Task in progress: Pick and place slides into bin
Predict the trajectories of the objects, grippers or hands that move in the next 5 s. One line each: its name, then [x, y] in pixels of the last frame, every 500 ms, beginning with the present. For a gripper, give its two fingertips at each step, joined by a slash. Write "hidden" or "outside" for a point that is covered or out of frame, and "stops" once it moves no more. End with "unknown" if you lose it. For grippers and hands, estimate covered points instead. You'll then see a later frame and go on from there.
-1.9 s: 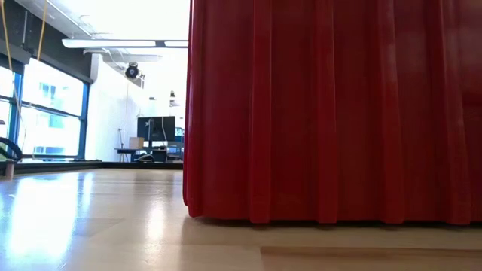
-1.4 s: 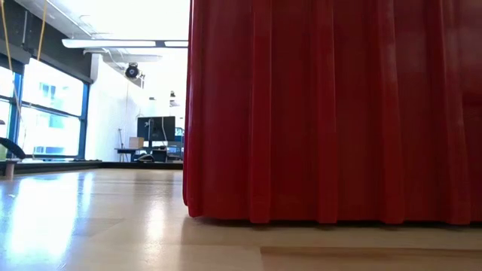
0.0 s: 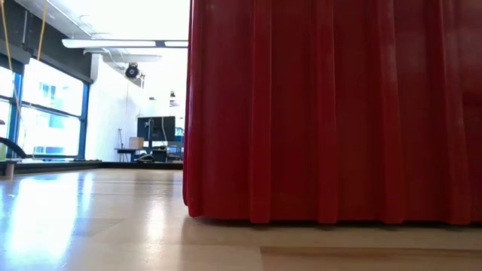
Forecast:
black slide sandal: hidden hidden hidden hidden [13, 120] [13, 119] [13, 120] [18, 143] [21, 159] [20, 163] [23, 170]

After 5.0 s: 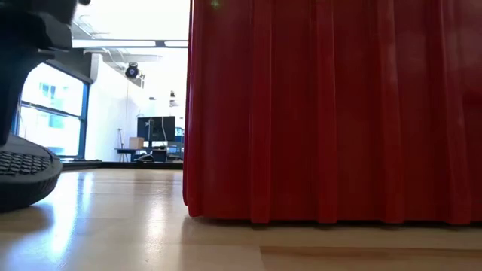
black slide sandal: [23, 170] [26, 170] [31, 161] [38, 115] [45, 69] hidden hidden hidden hidden hidden hidden
gripper: [2, 145]/[0, 143] [14, 147]/[1, 147] [23, 149]/[1, 151] outside outside outside outside outside outside outside outside

